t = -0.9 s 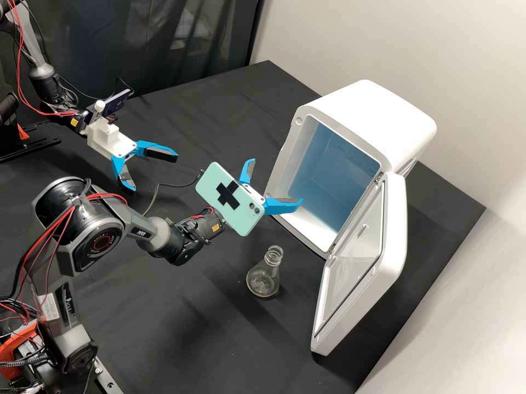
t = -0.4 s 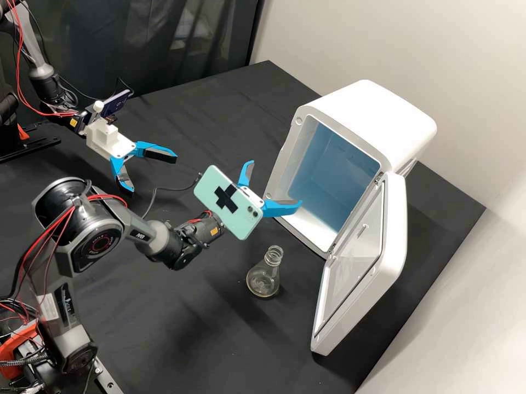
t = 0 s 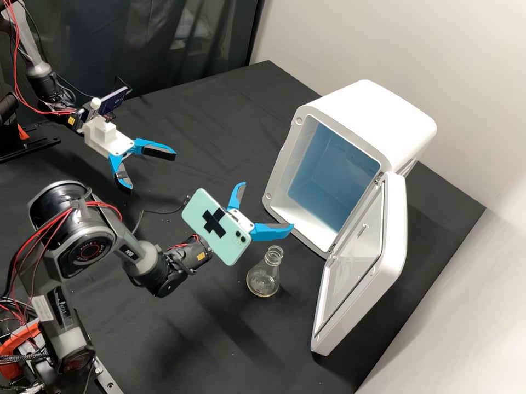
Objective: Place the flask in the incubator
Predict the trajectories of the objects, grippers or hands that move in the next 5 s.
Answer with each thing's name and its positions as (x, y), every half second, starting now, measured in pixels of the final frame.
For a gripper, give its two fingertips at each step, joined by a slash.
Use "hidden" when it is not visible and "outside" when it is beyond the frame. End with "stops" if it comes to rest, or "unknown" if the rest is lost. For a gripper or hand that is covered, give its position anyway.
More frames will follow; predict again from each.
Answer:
right gripper: (245, 183)/(293, 226) (248, 201)/(296, 241) (260, 207)/(306, 250) (262, 209)/(307, 255) (262, 209)/(307, 259) (250, 219)/(296, 264) (247, 232)/(290, 276) (255, 233)/(296, 278) (263, 227)/(301, 274) (267, 230)/(299, 272) (271, 235)/(297, 270)

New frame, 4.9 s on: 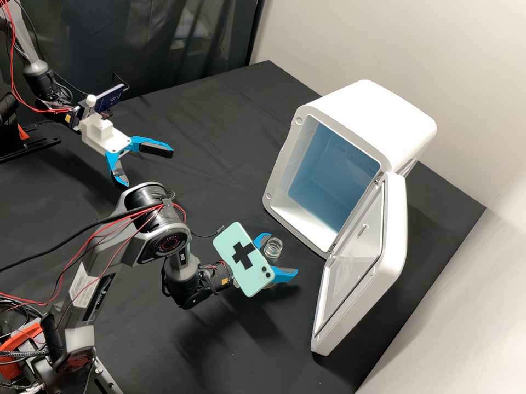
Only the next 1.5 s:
clear glass conical flask: (265, 267) (265, 267) (264, 265) (277, 232)
right gripper: (270, 235)/(298, 270) (273, 238)/(297, 267) (274, 238)/(295, 264) (285, 204)/(308, 229)

